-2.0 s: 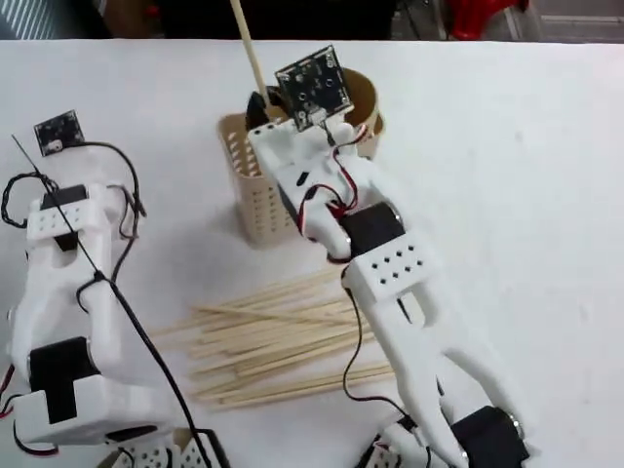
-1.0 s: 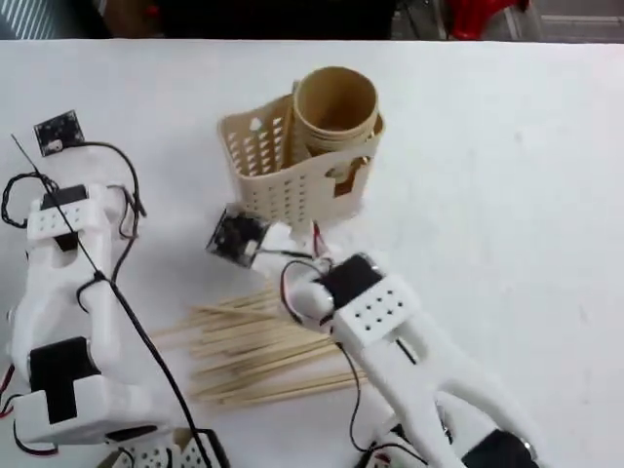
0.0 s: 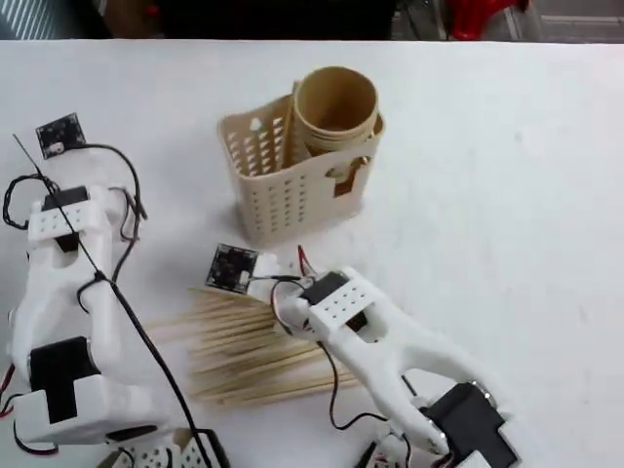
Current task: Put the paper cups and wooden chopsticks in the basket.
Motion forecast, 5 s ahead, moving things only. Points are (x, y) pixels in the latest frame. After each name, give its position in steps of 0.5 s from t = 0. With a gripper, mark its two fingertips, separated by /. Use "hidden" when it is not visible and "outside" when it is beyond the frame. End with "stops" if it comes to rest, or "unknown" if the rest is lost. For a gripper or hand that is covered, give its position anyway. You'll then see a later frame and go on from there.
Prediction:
wooden chopstick: (274, 303) (266, 256) (263, 196) (262, 128) (272, 108) (299, 176) stops
wooden chopstick: (286, 319) (286, 319) (286, 319) (286, 319) (286, 319) (286, 319) (286, 319) (286, 319) (286, 318) (280, 290) (265, 227)
right gripper: (273, 308)/(277, 299) (266, 262)/(272, 254) (261, 200)/(269, 193) (256, 126)/(267, 122) (259, 86)/(274, 81) (271, 148)/(293, 134) (279, 267)/(294, 247) (277, 323)/(284, 300) (277, 325)/(280, 308) (273, 295)/(278, 287) (265, 236)/(272, 228)

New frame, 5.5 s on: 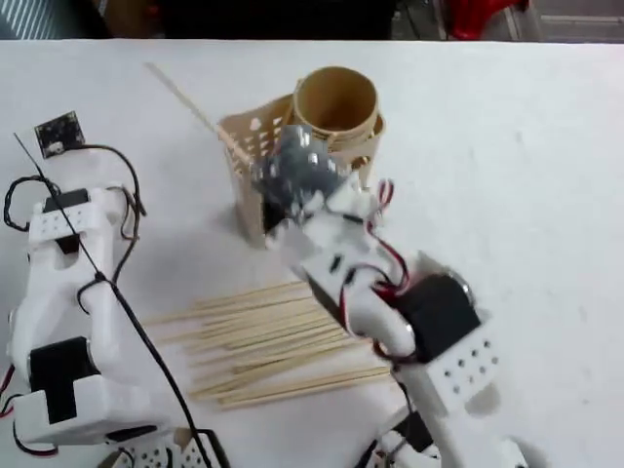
stack of brown paper cups: (334, 125) (334, 125) (341, 133) (344, 136) (339, 123) stops
wooden chopstick: (250, 163) (257, 117) (266, 97) (270, 107) (264, 130) (264, 165) stops
right gripper: (256, 177)/(266, 170) (258, 127)/(269, 122) (264, 109)/(276, 106) (269, 129)/(282, 128) (260, 132)/(277, 127) (256, 143)/(281, 129) (262, 185)/(283, 170) (267, 256)/(280, 237) (271, 328)/(276, 305) (274, 364)/(276, 339) (276, 358)/(277, 337)

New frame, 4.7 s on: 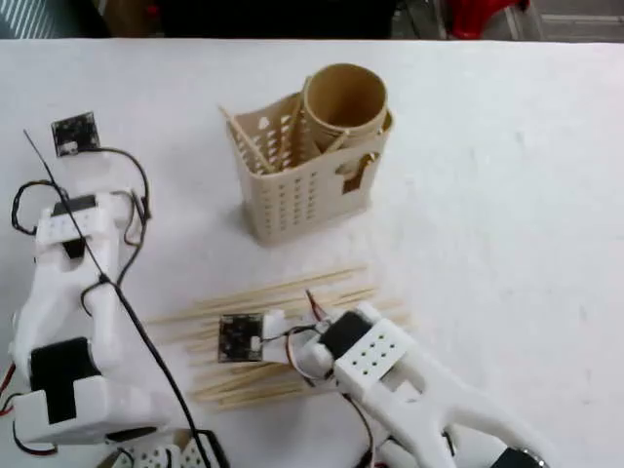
wooden chopstick: (280, 366) (280, 345) (287, 319) (301, 291) (294, 214) (285, 165) (276, 116) (267, 66) (276, 95) (285, 124) (293, 153)
left gripper: (103, 193)/(125, 190) (103, 193)/(125, 190) (104, 193)/(126, 190) (104, 193)/(126, 190) (104, 193)/(126, 190) (107, 193)/(128, 190) (109, 192)/(130, 190) (111, 192)/(133, 190) (148, 213)/(166, 218) (184, 233)/(200, 247) (220, 254)/(233, 275)
right gripper: (275, 369)/(276, 344) (276, 351)/(278, 332) (284, 323)/(287, 313) (292, 292)/(296, 283) (274, 207)/(282, 199) (269, 159)/(279, 153) (265, 112)/(276, 107) (260, 64)/(273, 61) (306, 138)/(322, 133) (352, 213)/(372, 205) (398, 287)/(421, 277)

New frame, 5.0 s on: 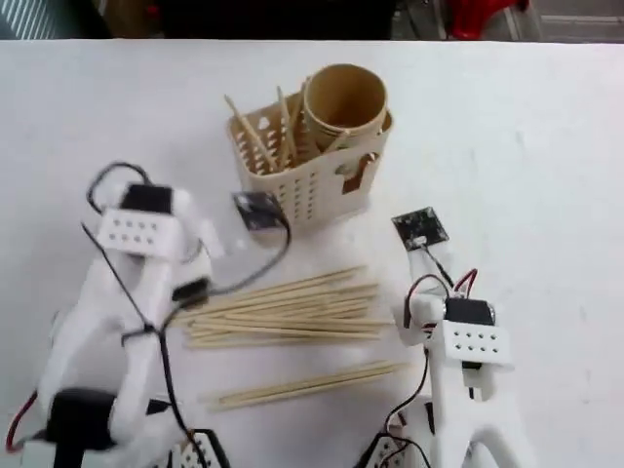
wooden chopstick: (285, 302) (285, 302) (285, 302) (287, 300) (282, 287) (282, 291) (282, 291) (282, 282) (299, 221) (310, 157) (302, 81)
left gripper: (220, 254)/(233, 275) (269, 292)/(272, 317) (284, 301)/(286, 324) (284, 299)/(285, 307) (255, 281)/(259, 290) (261, 278)/(268, 299) (287, 275)/(293, 297) (290, 276)/(292, 284) (298, 217)/(302, 225) (304, 153)/(310, 161) (299, 73)/(311, 76)
right gripper: (398, 287)/(421, 277) (403, 304)/(426, 296) (394, 318)/(415, 307) stops

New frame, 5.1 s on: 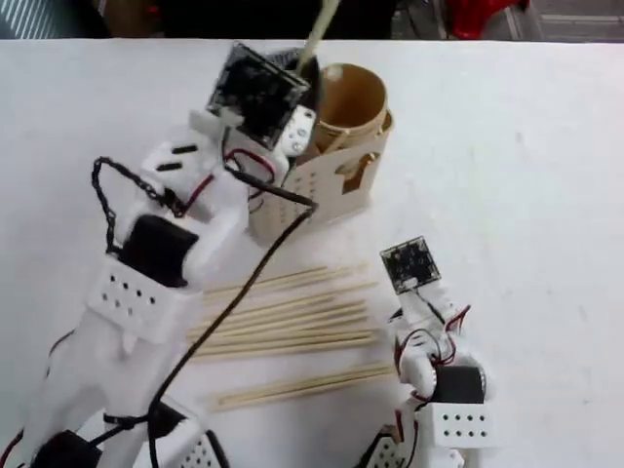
wooden chopstick: (293, 153) (293, 153) (293, 153) (294, 165) (294, 174) stops
wooden chopstick: (300, 66) (274, 59) (253, 58) (271, 119) (283, 152) stops
wooden chopstick: (271, 286) (271, 286) (271, 286) (271, 286) (271, 286) (271, 286) (271, 280) (271, 276) (271, 272) (272, 256) (274, 234)
left gripper: (297, 57)/(311, 58) (269, 50)/(282, 49) (248, 53)/(260, 50) (235, 72)/(257, 74) (223, 138)/(251, 150) (250, 242)/(263, 264) (269, 271)/(275, 296) (270, 257)/(278, 282) (274, 259)/(279, 275) (272, 252)/(275, 261) (265, 232)/(269, 242)

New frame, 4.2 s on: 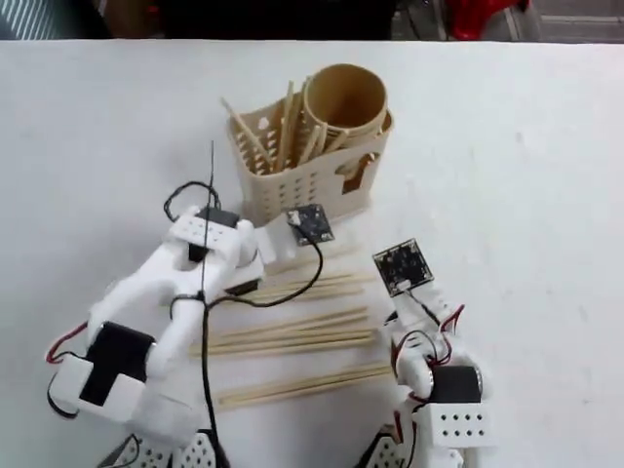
wooden chopstick: (283, 152) (283, 152) (283, 152) (283, 152) (283, 152) (283, 152) (284, 152) (287, 152) (296, 148) stops
wooden chopstick: (271, 269) (273, 247) (275, 225) (267, 163) (259, 101) (260, 41) (276, 66) (279, 81) (283, 149) (280, 154) (280, 154)
left gripper: (276, 263)/(279, 273) (269, 244)/(273, 253) (262, 224)/(267, 234) (257, 155)/(268, 163) (251, 86)/(269, 93) (251, 22)/(270, 25) (269, 56)/(286, 58) (272, 80)/(288, 82) (256, 74)/(284, 78) (211, 148)/(238, 160) (245, 224)/(259, 245)

